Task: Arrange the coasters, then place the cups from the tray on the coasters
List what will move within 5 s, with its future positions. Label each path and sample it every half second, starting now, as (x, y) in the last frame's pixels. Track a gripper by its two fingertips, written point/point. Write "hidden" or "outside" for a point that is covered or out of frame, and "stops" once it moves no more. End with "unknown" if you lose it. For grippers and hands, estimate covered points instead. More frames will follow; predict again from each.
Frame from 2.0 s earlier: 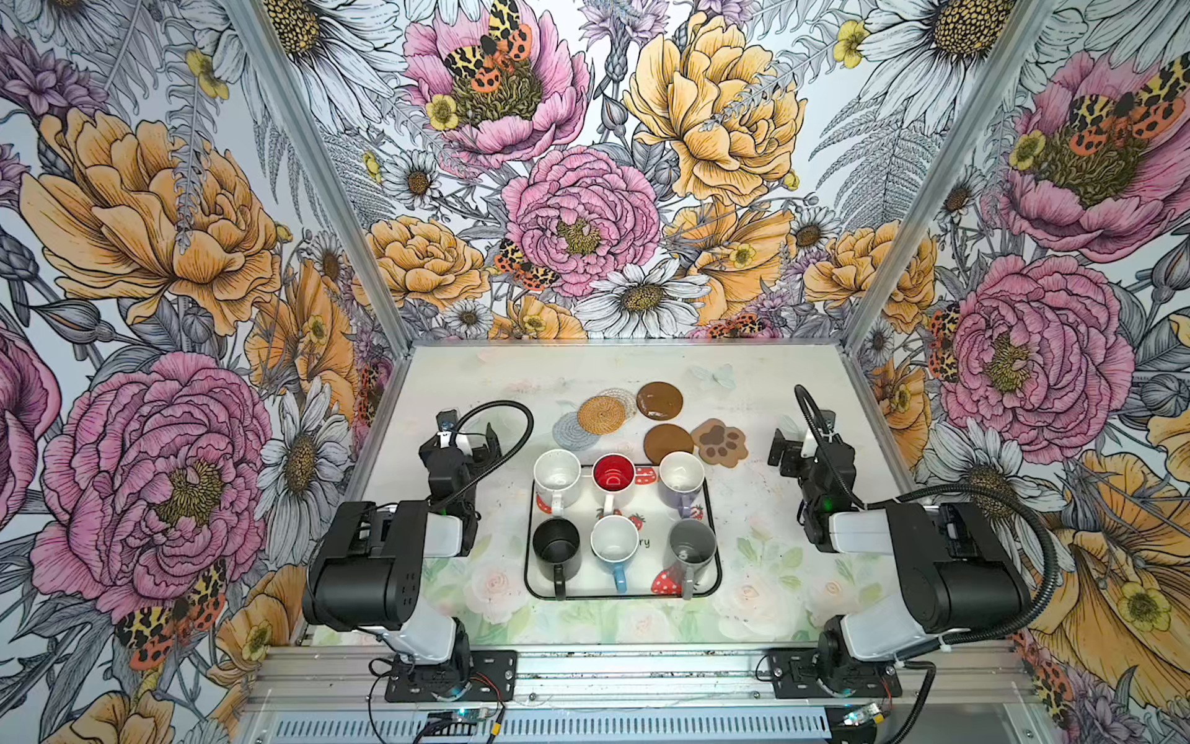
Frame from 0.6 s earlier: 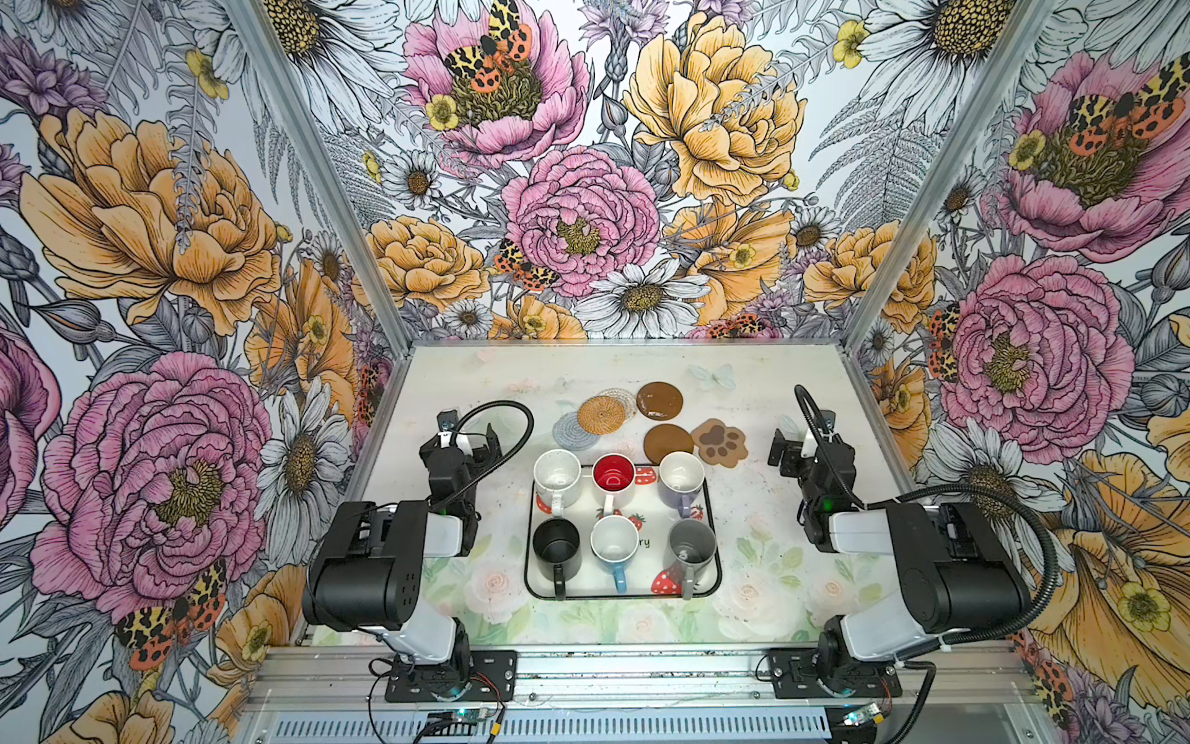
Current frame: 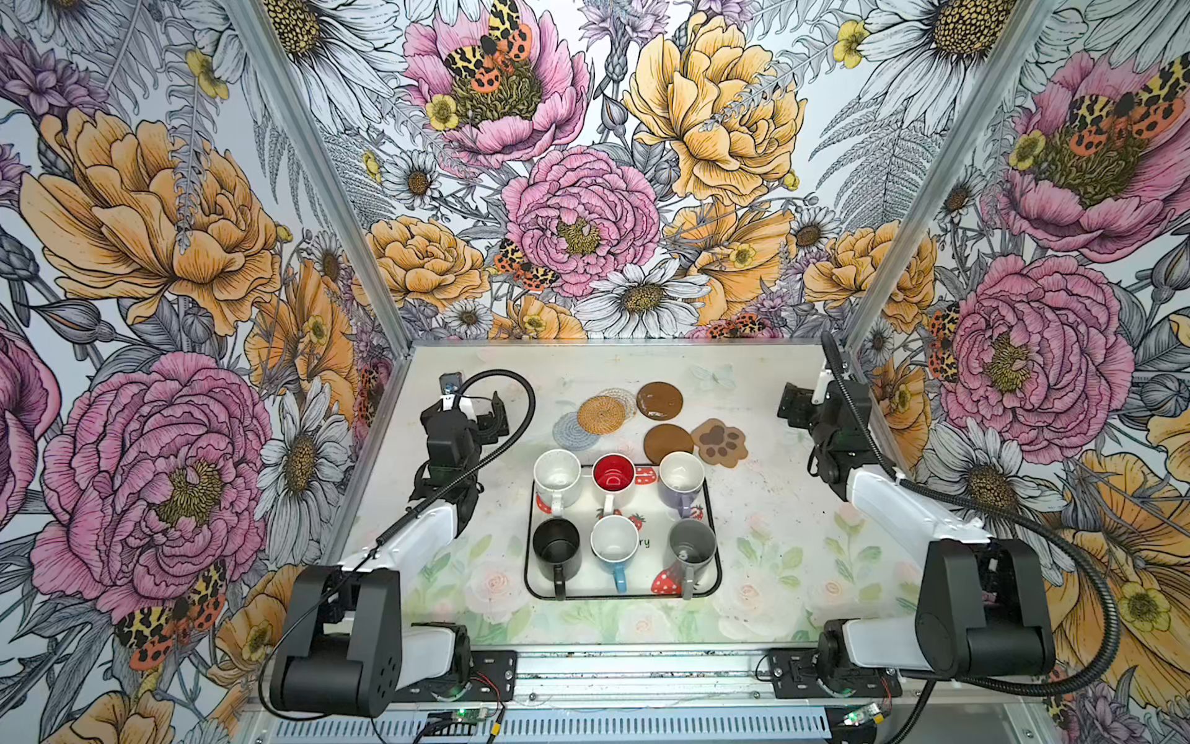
paw-shaped coaster: (720, 443) (720, 443) (720, 443) (720, 443) (718, 441) (716, 439) (714, 433) (713, 426) stops
left gripper: (457, 396)/(496, 392) (501, 391)/(538, 387) (524, 392)/(559, 388) stops
right gripper: (786, 385)/(822, 389) (745, 416)/(777, 418) (721, 442)/(748, 442) (711, 449)/(737, 449) (705, 447)/(731, 449) (702, 443)/(727, 445) (706, 431)/(724, 436) (715, 424)/(725, 419) (718, 411)/(728, 396) (707, 390)/(716, 371) (681, 409)/(690, 397)

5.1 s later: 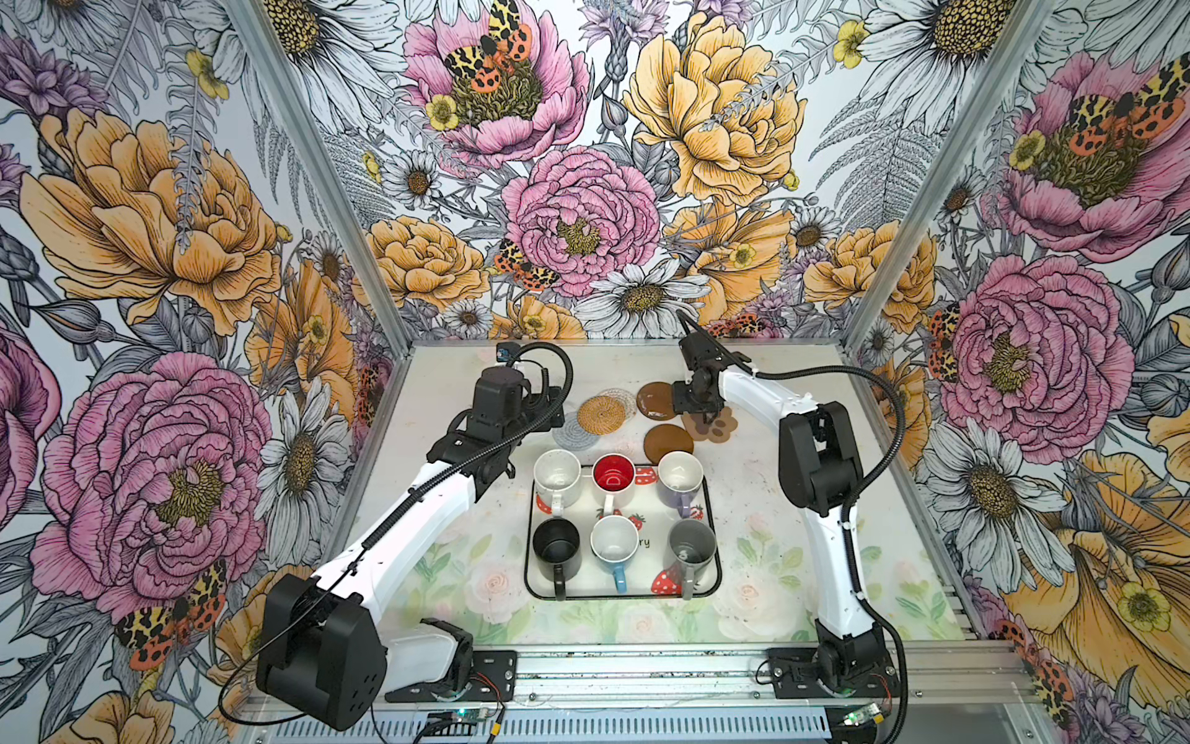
paw-shaped coaster: (708, 420) (710, 423) (714, 424) (728, 426) (735, 428) (736, 427) (735, 425) (734, 423) stops
right gripper: (677, 413)/(686, 402) (682, 419)/(692, 413) (686, 420)/(695, 415) (704, 418)/(713, 414) (718, 413)/(727, 410) (729, 416)/(738, 411) (740, 422)/(747, 416) (745, 423)/(752, 416) (743, 416)/(750, 409) (741, 410)/(749, 402) (737, 400)/(744, 392)

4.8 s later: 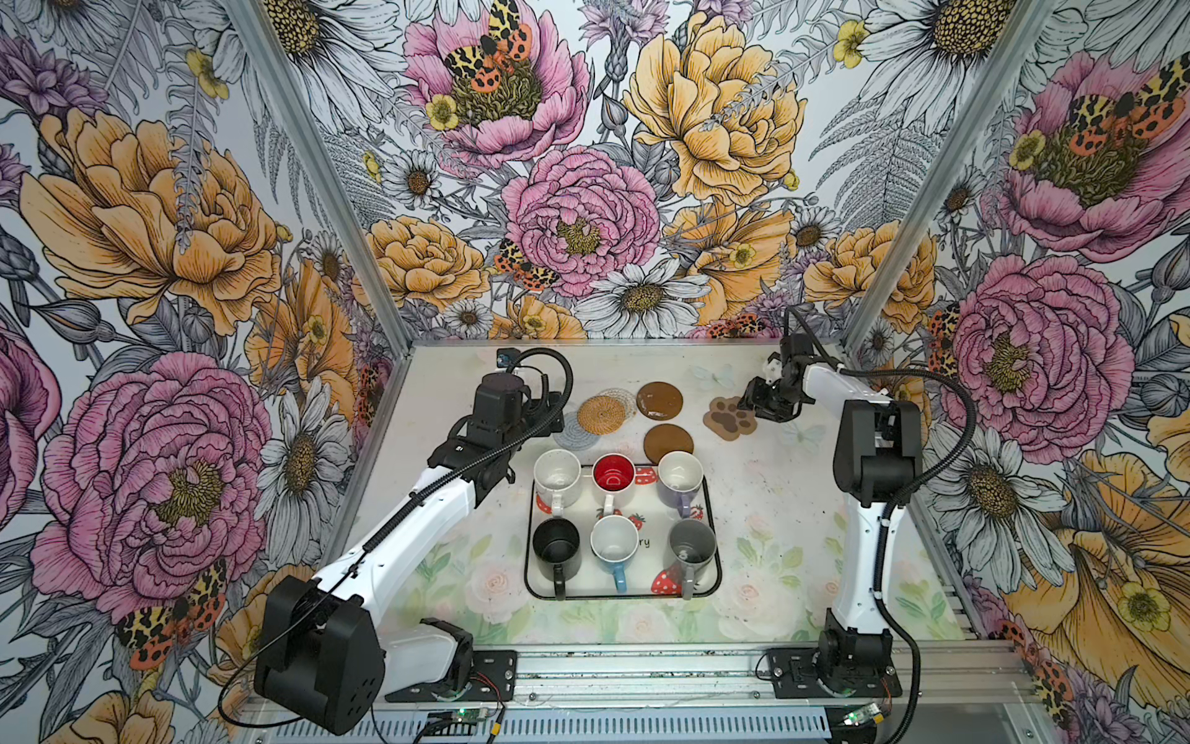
left gripper: (521, 396)/(556, 392) (521, 396)/(556, 392) (521, 396)/(556, 392) (521, 396)/(556, 392) (521, 396)/(556, 392) (521, 396)/(556, 392) (521, 396)/(556, 392) (521, 396)/(556, 392) (532, 392)/(566, 389) (578, 379)/(607, 379) (625, 405)/(642, 398)
right gripper: (740, 405)/(747, 398) (733, 391)/(740, 383) (692, 400)/(701, 394) (701, 409)/(710, 407) (699, 412)/(709, 410) (695, 415)/(705, 413) (695, 417)/(705, 415) (711, 420)/(720, 418) (717, 417)/(726, 415) (716, 408)/(725, 404) (697, 422)/(705, 417)

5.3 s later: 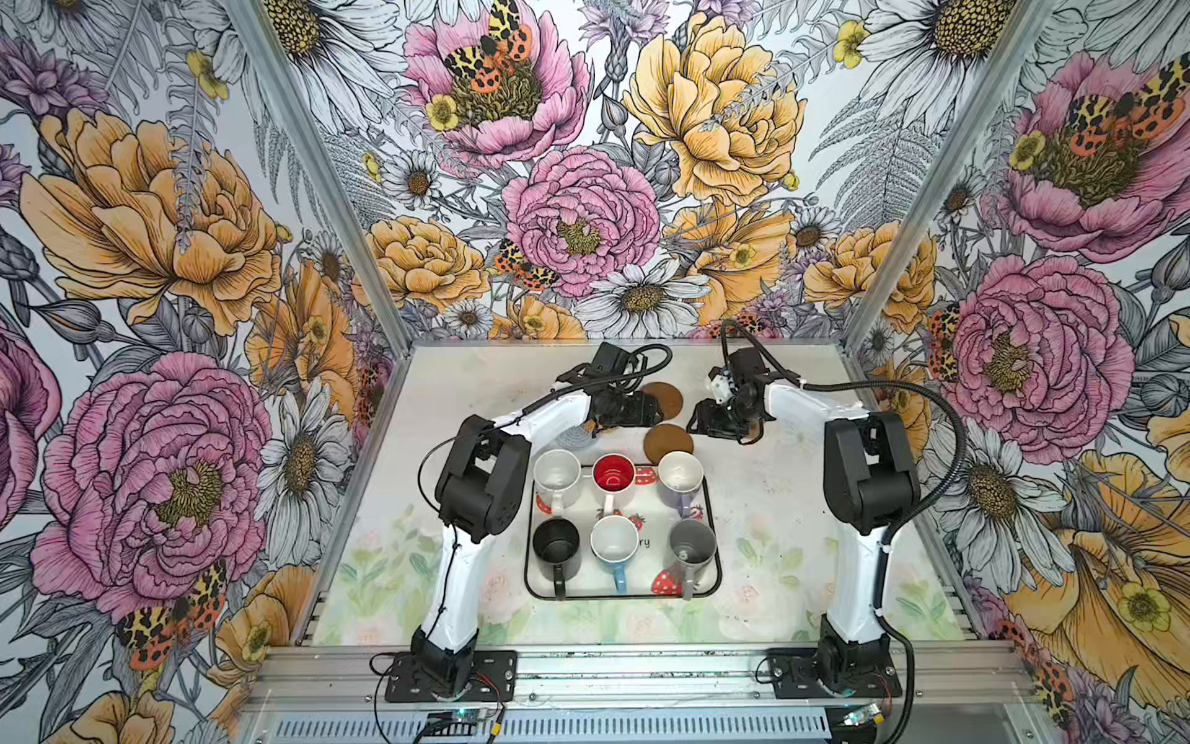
round brown wooden coaster: (667, 443) (667, 443) (671, 442) (675, 441) (685, 436) (697, 426) (699, 414) stops
left gripper: (653, 420)/(662, 409) (649, 439)/(660, 430) (650, 440)/(662, 431) (652, 441)/(663, 433) (661, 435)/(672, 428) (674, 427)/(683, 420) stops
right gripper: (686, 430)/(694, 424) (679, 433)/(686, 428) (686, 436)/(693, 431) (694, 440)/(700, 434) (705, 436)/(711, 430) (716, 423)/(721, 417) (713, 400)/(719, 395) (708, 392)/(715, 387) (703, 389)/(711, 384) (697, 387)/(705, 381) (708, 386)/(715, 380)

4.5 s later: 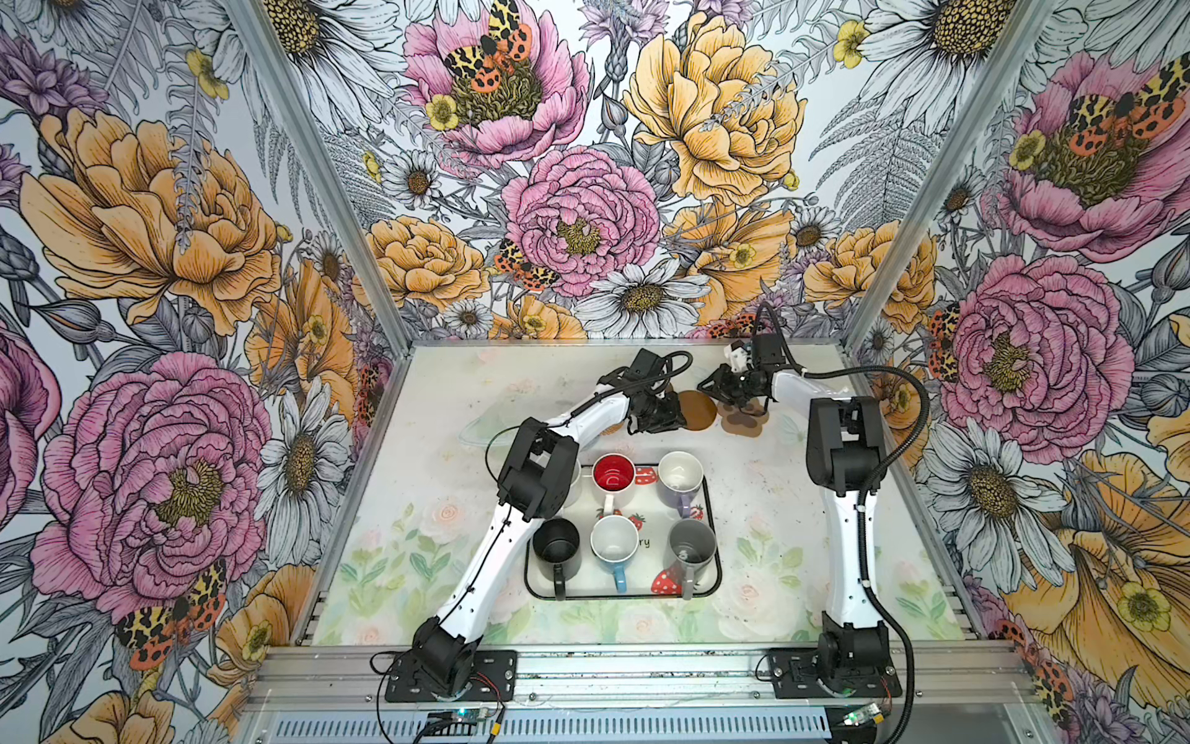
right gripper: (697, 387)/(705, 381) (708, 386)/(715, 380) (718, 384)/(726, 379) (729, 383)/(736, 378) (735, 402)/(742, 396) (737, 408)/(745, 401) (740, 413)/(747, 405) (741, 411)/(749, 404) (748, 413)/(755, 405) (763, 417)/(770, 408) (768, 418)/(775, 409)

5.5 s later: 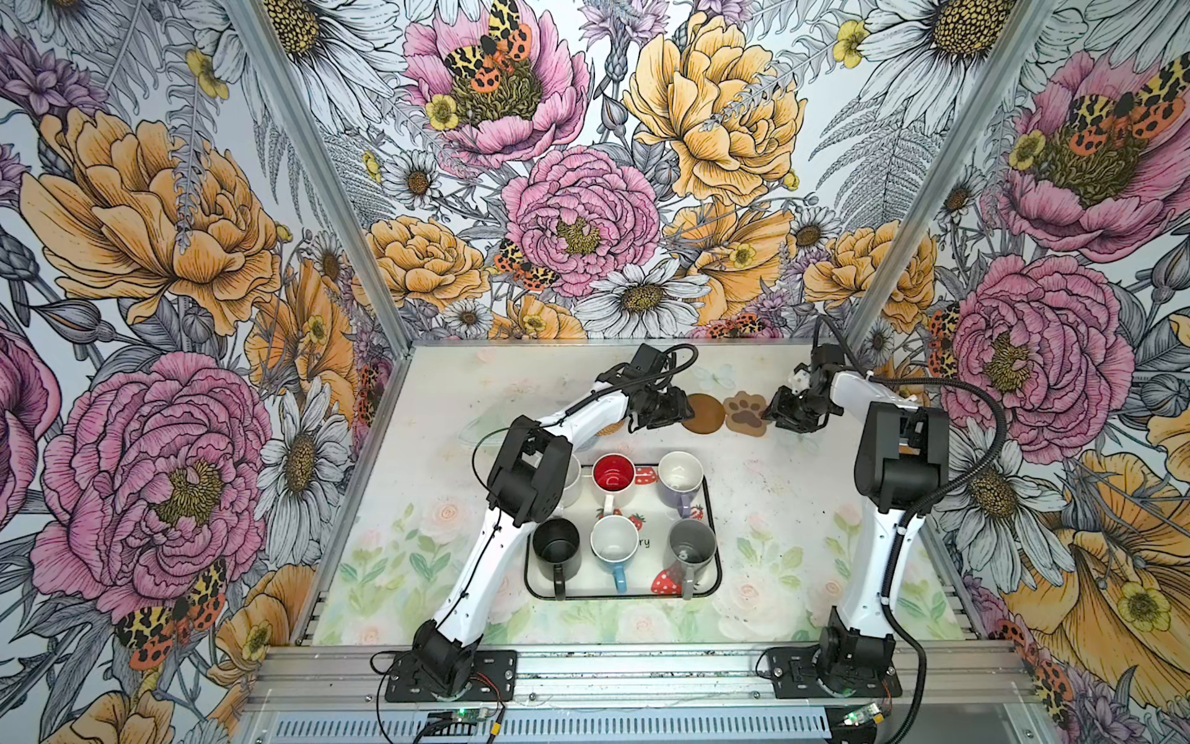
woven tan coaster: (601, 413) (601, 413) (601, 413) (601, 413) (601, 413) (601, 413) (600, 413) (595, 411) (591, 409) (585, 405) (576, 398)
left gripper: (684, 418)/(694, 413) (660, 403)/(670, 396) (636, 388)/(646, 380) (607, 388)/(622, 379) (573, 407)/(599, 398) (551, 414)/(589, 401) (551, 419)/(592, 403) (546, 421)/(587, 403) (540, 423)/(582, 402) (532, 422)/(575, 399) (521, 417)/(565, 391)
right gripper: (764, 417)/(772, 407) (770, 412)/(777, 404) (776, 408)/(783, 400) (754, 403)/(761, 396) (691, 402)/(698, 394) (640, 416)/(647, 408) (625, 412)/(632, 405) (617, 410)/(624, 403) (609, 407)/(616, 400) (600, 403)/(607, 396) (591, 396)/(599, 389)

